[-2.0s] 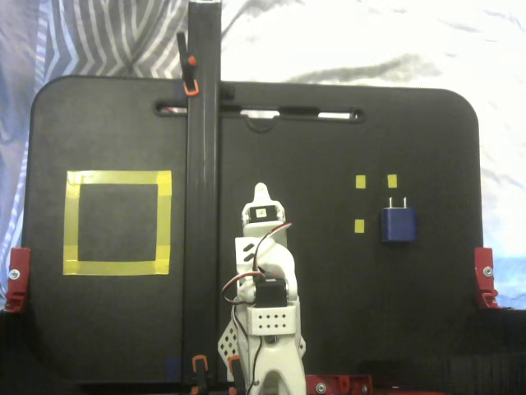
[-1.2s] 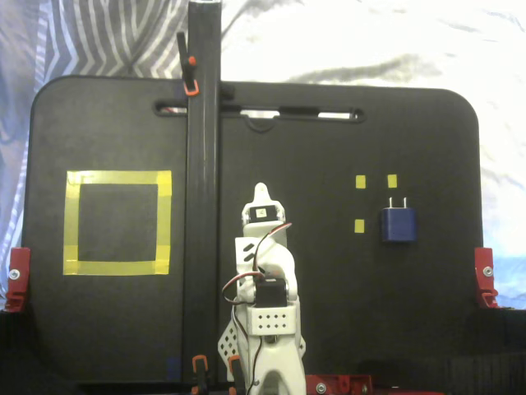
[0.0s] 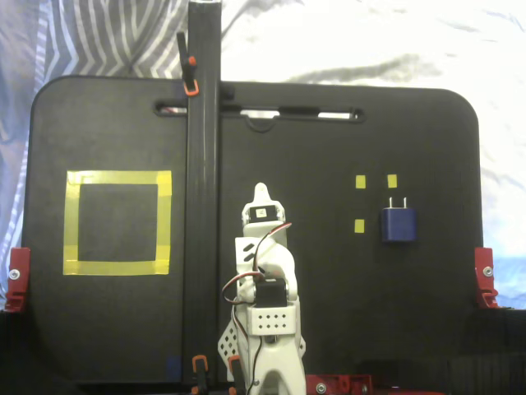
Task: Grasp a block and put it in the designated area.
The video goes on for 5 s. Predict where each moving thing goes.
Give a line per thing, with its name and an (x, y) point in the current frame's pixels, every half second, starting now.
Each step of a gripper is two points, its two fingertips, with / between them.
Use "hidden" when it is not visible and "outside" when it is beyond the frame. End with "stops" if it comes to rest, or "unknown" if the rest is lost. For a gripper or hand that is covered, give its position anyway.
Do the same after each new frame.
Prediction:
white robot gripper: (261, 184)/(261, 188) (261, 184)/(261, 188) (261, 184)/(261, 188) (266, 179)/(267, 183) (275, 171)/(278, 175) (300, 186)/(305, 188) (342, 203)/(348, 205) (386, 214)/(392, 215) (410, 228)/(419, 228) (380, 225)/(421, 229) (366, 222)/(419, 225)

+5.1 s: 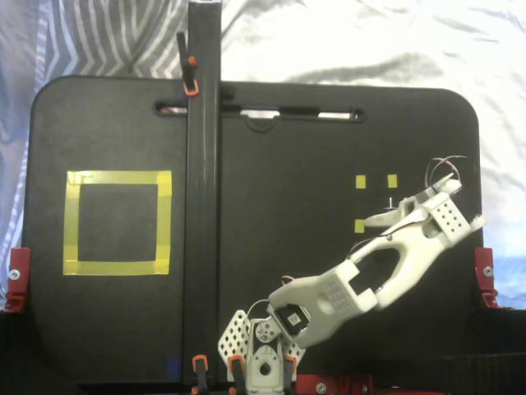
blue USB wall charger: (399, 222) (399, 222) (399, 222) (401, 222) (400, 215) (399, 207) (367, 180) (322, 160) (267, 155) hidden hidden
white robot gripper: (365, 221)/(419, 225) (361, 223)/(418, 225) (365, 225)/(417, 225) (376, 225)/(417, 225) (377, 219)/(417, 219) (375, 211)/(415, 210) (343, 180)/(384, 186) (298, 157)/(338, 166) (244, 153)/(284, 160) (200, 165)/(239, 170) (162, 188)/(201, 190)

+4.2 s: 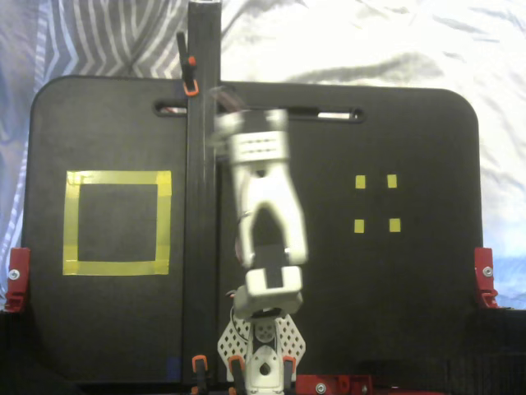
blue USB wall charger: (245, 153) hidden hidden hidden hidden hidden (128, 220) stops
white robot gripper: (222, 151)/(262, 157) (185, 174)/(224, 178) (147, 197)/(186, 198) (110, 221)/(148, 219) (110, 221)/(147, 219) (109, 222)/(147, 220) (108, 223)/(146, 221) (104, 226)/(146, 221) (98, 229)/(147, 220) (100, 226)/(149, 218) (113, 224)/(155, 211)

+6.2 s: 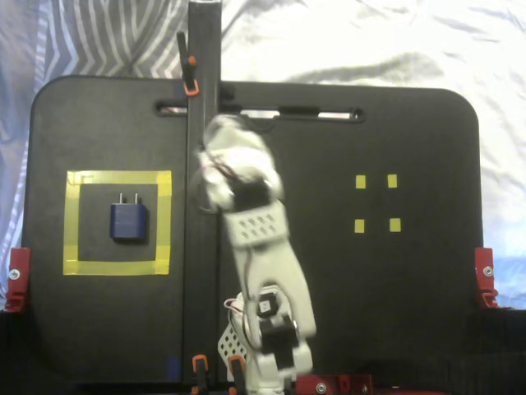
white robot gripper: (219, 119)/(225, 121) (247, 110)/(250, 114) (256, 118)/(257, 123) (259, 134)/(259, 139) (258, 150)/(258, 155) (256, 162)/(256, 166) (254, 173)/(254, 177) (254, 183)/(254, 187) (255, 184)/(255, 188) stops

